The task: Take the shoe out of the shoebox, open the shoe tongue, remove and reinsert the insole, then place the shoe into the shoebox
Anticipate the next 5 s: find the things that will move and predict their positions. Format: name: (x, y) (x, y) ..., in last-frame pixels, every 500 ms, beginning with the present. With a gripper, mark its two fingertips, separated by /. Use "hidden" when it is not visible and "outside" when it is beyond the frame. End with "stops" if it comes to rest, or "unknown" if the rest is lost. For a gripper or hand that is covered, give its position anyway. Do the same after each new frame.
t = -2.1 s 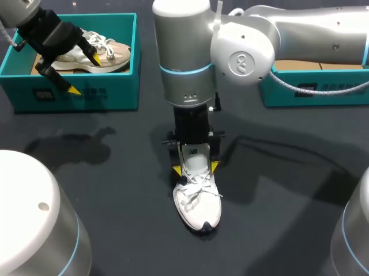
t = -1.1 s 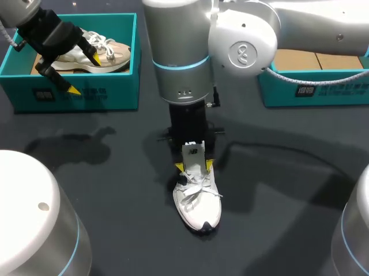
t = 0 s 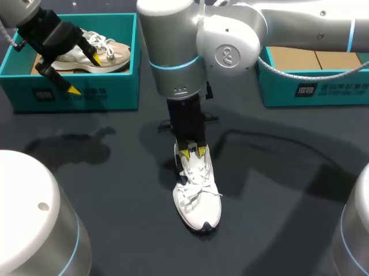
white sneaker: (197, 177) (197, 177) (197, 177) (197, 177) (197, 177) (197, 177) (197, 177) (195, 175) (190, 169) (205, 157) (237, 122)
robot's right gripper: (189, 157)/(198, 155) (188, 155)/(197, 153) (181, 134)/(196, 125) (181, 139)/(197, 112) (184, 136)/(185, 107) (195, 136)/(187, 112) (193, 136)/(190, 115) (190, 138)/(189, 122) (187, 136)/(187, 132) (203, 116)/(203, 113) (226, 78)/(226, 75)

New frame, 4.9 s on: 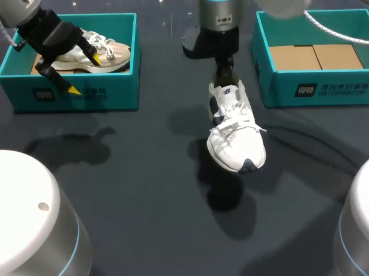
white sneaker: (234, 123) (247, 116) (270, 84) (293, 52) (306, 40) (317, 33) (328, 28) (336, 29) (333, 23) (332, 20) (335, 31)
robot's right gripper: (224, 80)/(223, 77) (238, 71)/(238, 68) (276, 17)/(275, 14) (281, 16)/(280, 14) outside outside (349, 0)/outside (368, 3)/outside outside outside outside

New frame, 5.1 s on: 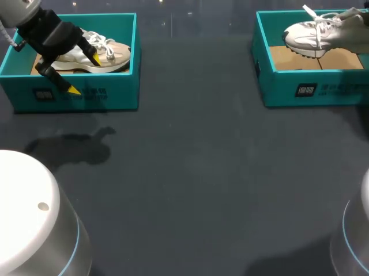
white sneaker: (336, 33) (330, 46) (327, 59) (326, 66) (323, 72) stops
robot's right gripper: outside outside outside outside outside (366, 74)/outside (363, 72)/outside (357, 62)/outside (343, 49)/outside (337, 57)/outside (333, 67)/outside

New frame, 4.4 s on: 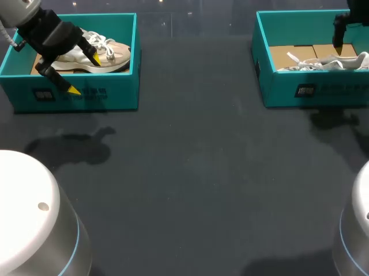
robot's left gripper: (97, 68)/(79, 94) (97, 68)/(79, 93) (79, 35)/(54, 57) (74, 24)/(46, 38) (57, 13)/(28, 16) (53, 13)/(25, 14) (49, 22)/(22, 23) (52, 34)/(26, 33) (57, 41)/(33, 40) (58, 48)/(37, 47) (56, 53)/(39, 52)
robot's right gripper: (339, 55)/outside (333, 67)/(368, 61) stops

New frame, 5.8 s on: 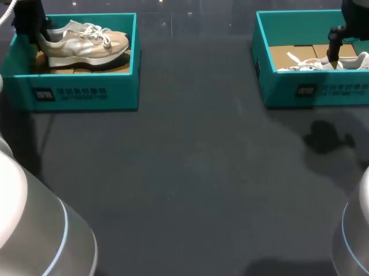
beige sneaker: (82, 45) (76, 24) (76, 10) (82, 1) (109, 28) (135, 72) (158, 116) (179, 144) (194, 159) (209, 174) (211, 178)
robot's left gripper: (45, 50)/(40, 50) (37, 29)/(32, 29) (31, 4)/(25, 4) outside (59, 34)/(53, 33) (78, 81)/(71, 81) (101, 115)/(94, 115) (121, 139)/(114, 138) (137, 157)/(131, 156) (152, 168)/(146, 167) (156, 175)/(150, 174)

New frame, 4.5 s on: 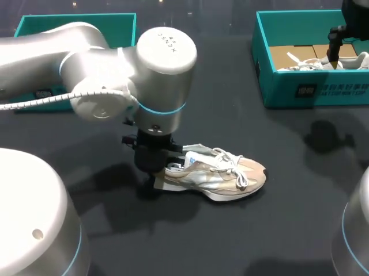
robot's left gripper: (152, 168)/(146, 167) (156, 175)/(150, 174) (169, 164)/(138, 162) (144, 134)/(108, 143) (128, 122)/(96, 137) (120, 116)/(96, 138) (118, 140)/(104, 164) (118, 150)/(114, 175) (120, 154)/(116, 181) (130, 155)/(125, 180) (137, 157)/(133, 182)

